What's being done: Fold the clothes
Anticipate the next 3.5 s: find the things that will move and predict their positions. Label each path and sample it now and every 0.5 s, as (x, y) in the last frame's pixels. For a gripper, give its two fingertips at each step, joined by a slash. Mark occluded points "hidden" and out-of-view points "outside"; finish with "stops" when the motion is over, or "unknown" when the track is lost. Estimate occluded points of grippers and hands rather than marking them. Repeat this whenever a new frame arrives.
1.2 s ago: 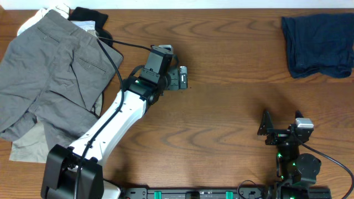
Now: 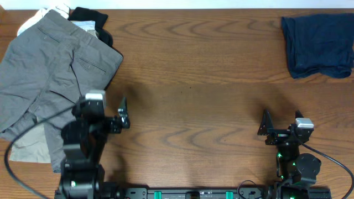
robot's left gripper: (94, 96)/(125, 98) (92, 108)/(123, 109) (93, 110)/(123, 111) (96, 111)/(125, 112) stops

